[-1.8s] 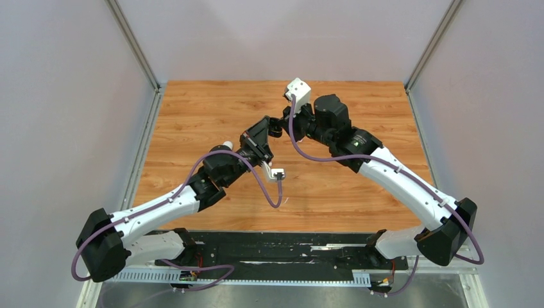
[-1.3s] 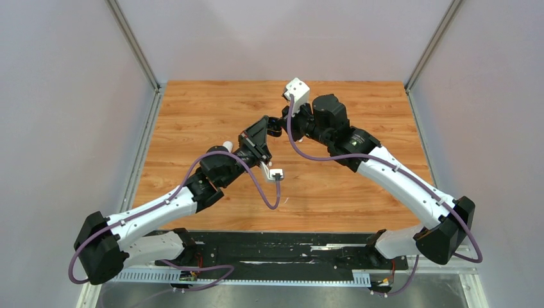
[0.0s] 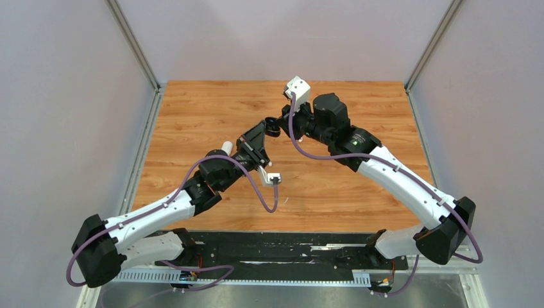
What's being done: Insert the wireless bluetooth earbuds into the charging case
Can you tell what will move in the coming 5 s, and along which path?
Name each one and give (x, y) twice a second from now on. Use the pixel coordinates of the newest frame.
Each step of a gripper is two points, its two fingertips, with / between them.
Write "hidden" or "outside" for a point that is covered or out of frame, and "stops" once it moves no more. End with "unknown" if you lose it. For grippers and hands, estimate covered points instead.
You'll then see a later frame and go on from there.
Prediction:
black charging case: (272, 127) (273, 125) (273, 124) (274, 123) (274, 141) (274, 155) (273, 159) (273, 160) (276, 159) (283, 157) (308, 152)
robot's left gripper: (264, 123)/(264, 124) (266, 124)/(264, 129) (268, 119)/(265, 128) (269, 118)/(268, 136) (243, 99)/(256, 133) (257, 137)/(260, 166) (265, 136)/(264, 163) (268, 136)/(266, 162) (270, 130)/(268, 156) (264, 125)/(267, 151) (255, 152)/(258, 172)
robot's right gripper: (278, 120)/(280, 118) (279, 119)/(281, 117) (279, 119)/(281, 117) (279, 118)/(281, 116) (282, 135)/(284, 133) (276, 150)/(277, 147) (274, 153)/(275, 150) (274, 152)/(274, 149) (274, 153)/(274, 150) (281, 150)/(282, 147) (318, 147)/(320, 145)

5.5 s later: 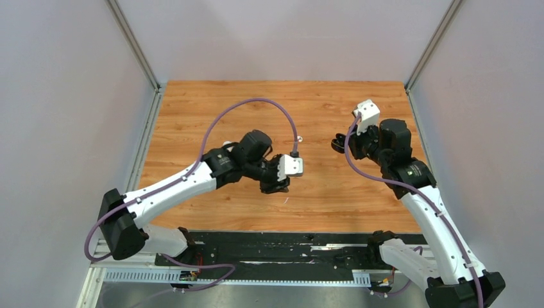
black charging case: (339, 144) (351, 135) (356, 130) (354, 129) (352, 131) (351, 130) (351, 124) (351, 123) (351, 125) (353, 127) (355, 129)
robot's left gripper: (288, 180)/(288, 190) (309, 209)/(312, 214) (314, 243)/(321, 249) (311, 237)/(320, 242) (309, 233)/(319, 239) (316, 235)/(320, 239) (319, 234)/(319, 234) (319, 203)/(322, 210) (318, 235)/(315, 240) (316, 239)/(312, 240) (317, 241)/(312, 243)
robot's right gripper: (346, 139)/(348, 138) (369, 129)/(372, 128) (364, 126)/(367, 125) (364, 125)/(367, 124) (362, 127)/(365, 127) (359, 129)/(362, 129) (359, 127)/(362, 127) (358, 119)/(361, 118) (359, 120)/(362, 120) (362, 123)/(365, 123) (364, 125)/(367, 124)

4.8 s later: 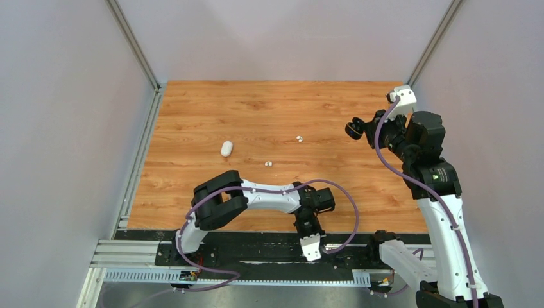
black charging case: (354, 128) (356, 130) (357, 132) (355, 131) (354, 136) (353, 143) (352, 144) (350, 143) (348, 140) stops
robot's left gripper: (315, 241)/(310, 242) (319, 243)/(317, 243) (318, 232)/(318, 232) (284, 198)/(284, 198) (262, 184)/(262, 184) (258, 184)/(261, 190) (251, 169)/(258, 176) (256, 186)/(261, 192) (259, 184)/(263, 189) (262, 186)/(265, 189) (265, 186)/(267, 189)
robot's right gripper: (363, 125)/(366, 124) (365, 127)/(368, 126) (365, 128)/(368, 127) (364, 126)/(367, 126) (361, 136)/(364, 135) (361, 138)/(363, 138) (360, 140)/(363, 139) (355, 139)/(358, 138) (353, 135)/(356, 134) stops

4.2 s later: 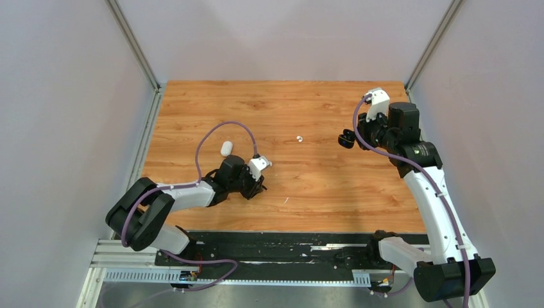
black charging case: (347, 139) (347, 139) (347, 139) (342, 140) (316, 149) (292, 154) (286, 145) (280, 137) (276, 133) stops
robot's left gripper: (259, 185)/(262, 189) (264, 187)/(266, 189) (265, 185)/(267, 188) (266, 184)/(267, 186) (264, 152)/(265, 154) (269, 132)/(270, 135) (267, 125)/(268, 127) stops
robot's right gripper: (353, 134)/(356, 133) (353, 134)/(356, 133) (353, 134)/(356, 133) (352, 135)/(354, 134) (317, 149)/(319, 147) (298, 148)/(300, 147) (290, 142)/(292, 140) (282, 133)/(284, 131) stops

